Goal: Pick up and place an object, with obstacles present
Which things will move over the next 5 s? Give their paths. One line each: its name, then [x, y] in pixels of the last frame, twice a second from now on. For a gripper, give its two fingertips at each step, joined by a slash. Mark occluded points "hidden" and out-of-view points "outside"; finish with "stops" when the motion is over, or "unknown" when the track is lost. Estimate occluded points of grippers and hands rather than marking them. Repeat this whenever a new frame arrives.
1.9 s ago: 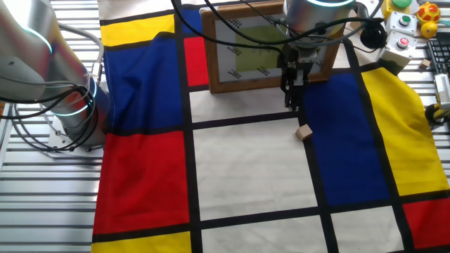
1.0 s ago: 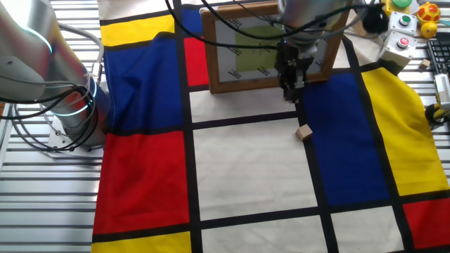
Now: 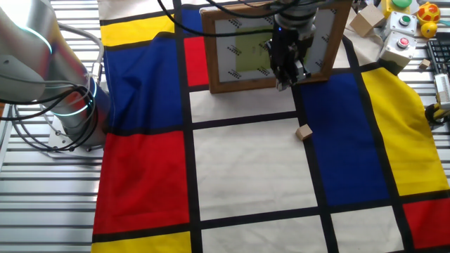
small wooden cube: [304, 132] [304, 132] [304, 132] [304, 132] [304, 132] [304, 132] [304, 132] [304, 132] [304, 132] [304, 132] [304, 117]
black robot gripper: [291, 86]/[279, 79] [293, 87]/[281, 79] [293, 87]/[281, 79] [294, 88]/[282, 81] [301, 100]/[289, 92] [315, 129]/[302, 117] [318, 136]/[305, 124] [318, 142]/[306, 129] [310, 140]/[300, 126] [309, 139]/[300, 126] [310, 124]/[300, 110]

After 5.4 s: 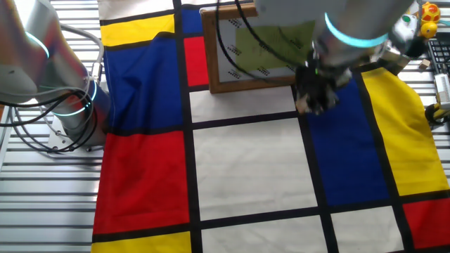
small wooden cube: [304, 105] [300, 74] [304, 74] [305, 74] [301, 64] [291, 38] [281, 10] [285, 2] stops
black robot gripper: [311, 111]/[300, 98] [308, 79]/[297, 66] [312, 79]/[301, 66] [313, 79]/[302, 66] [310, 69]/[299, 56] [299, 43]/[289, 30] [289, 15]/[279, 3] [292, 7]/[283, 0] stops

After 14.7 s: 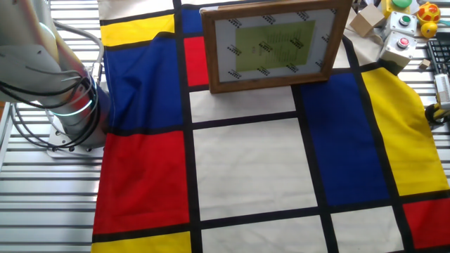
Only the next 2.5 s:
black robot gripper: outside outside outside [307, 29]/[296, 19] [307, 35]/[296, 25] [298, 46]/[287, 36]

